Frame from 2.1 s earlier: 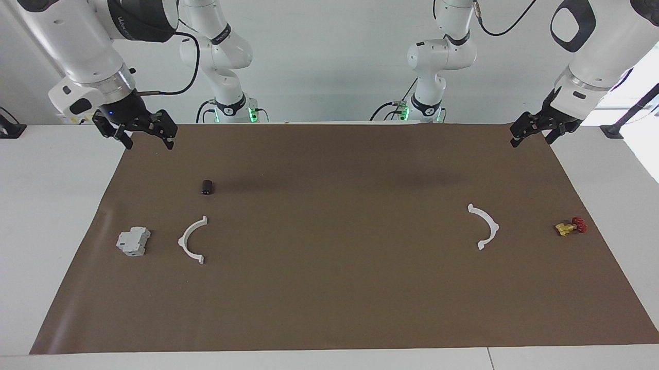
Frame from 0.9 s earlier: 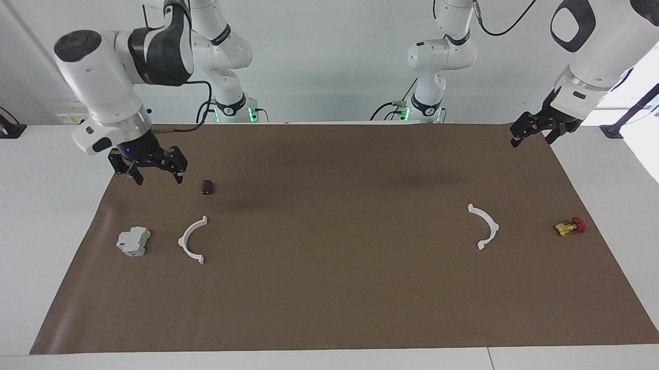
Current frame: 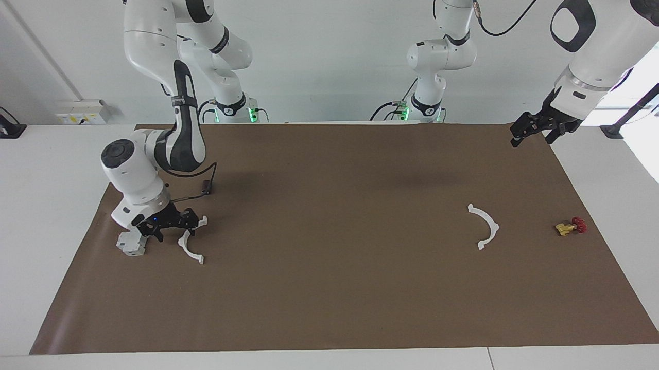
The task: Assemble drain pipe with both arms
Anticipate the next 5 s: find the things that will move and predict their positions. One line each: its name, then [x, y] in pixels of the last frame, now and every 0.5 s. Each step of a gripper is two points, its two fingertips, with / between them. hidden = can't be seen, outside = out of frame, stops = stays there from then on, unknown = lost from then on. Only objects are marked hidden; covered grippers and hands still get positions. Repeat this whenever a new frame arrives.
white half-ring pipe clamp: [192, 239] [192, 239] [193, 238] [223, 232] [304, 225] [324, 225] stops
white half-ring pipe clamp: [486, 226] [486, 226] [486, 226] [486, 226] [486, 226] [486, 226] [486, 226] [486, 226] [485, 225] [465, 219] [421, 218]
robot's left gripper: [517, 144]/[549, 141] [517, 144]/[549, 141] [515, 150]/[547, 147] [506, 170]/[537, 167] [499, 198]/[527, 194] [491, 215]/[518, 212] [487, 220]/[513, 218] [486, 229]/[505, 229] [492, 229]/[499, 229] [473, 220]/[480, 219] [428, 217]/[434, 216]
robot's right gripper: [162, 239]/[191, 234] [174, 244]/[195, 240] [182, 244]/[188, 242] [213, 238]/[220, 237] [303, 222]/[310, 221] [312, 229]/[318, 228] [310, 230]/[316, 229] [304, 226]/[327, 225] [207, 175]/[245, 178] [163, 143]/[201, 145] [164, 146]/[201, 148]

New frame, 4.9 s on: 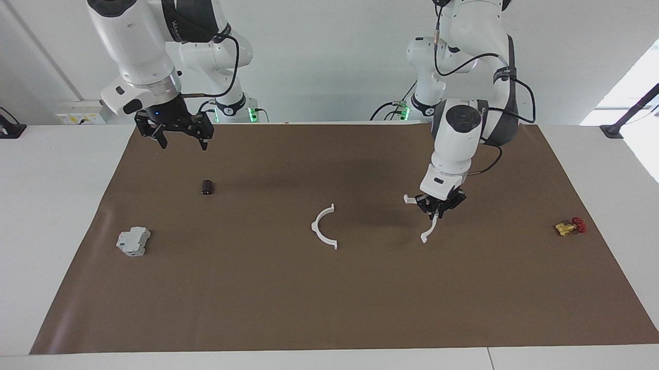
white half-ring pipe clamp: [425, 217] [399, 224] [379, 225] [365, 226] [355, 226] [351, 226] stops
robot's left gripper: [433, 218]/[439, 217] [406, 225]/[413, 224] [384, 227]/[390, 226] [367, 227]/[373, 226] [361, 228]/[367, 228] [358, 228]/[365, 228] [353, 227]/[360, 226] [352, 227]/[358, 227] [350, 228]/[359, 228] [344, 225]/[371, 225] [409, 209]/[438, 203]
robot's right gripper: [166, 145]/[203, 147] [157, 149]/[194, 151] [152, 149]/[189, 151] [146, 149]/[184, 150] [142, 149]/[179, 151] [141, 149]/[178, 150] [141, 149]/[178, 150] [141, 149]/[178, 150] [141, 149]/[178, 150] [141, 149]/[178, 150] [139, 143]/[177, 144]

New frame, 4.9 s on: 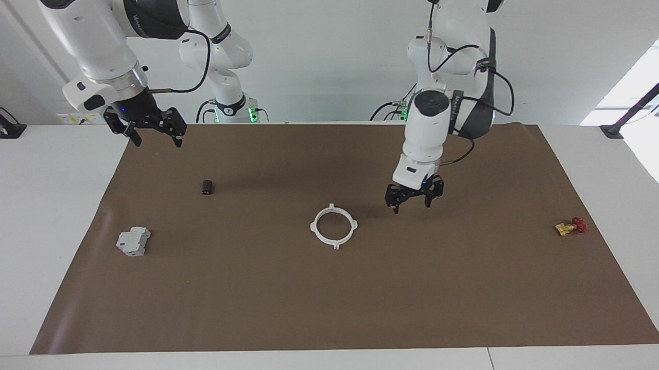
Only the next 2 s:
robot's left gripper: [396, 212]/[425, 206] [461, 196]/[490, 190] [505, 166]/[535, 161] [525, 150]/[555, 146] [521, 152]/[552, 148]

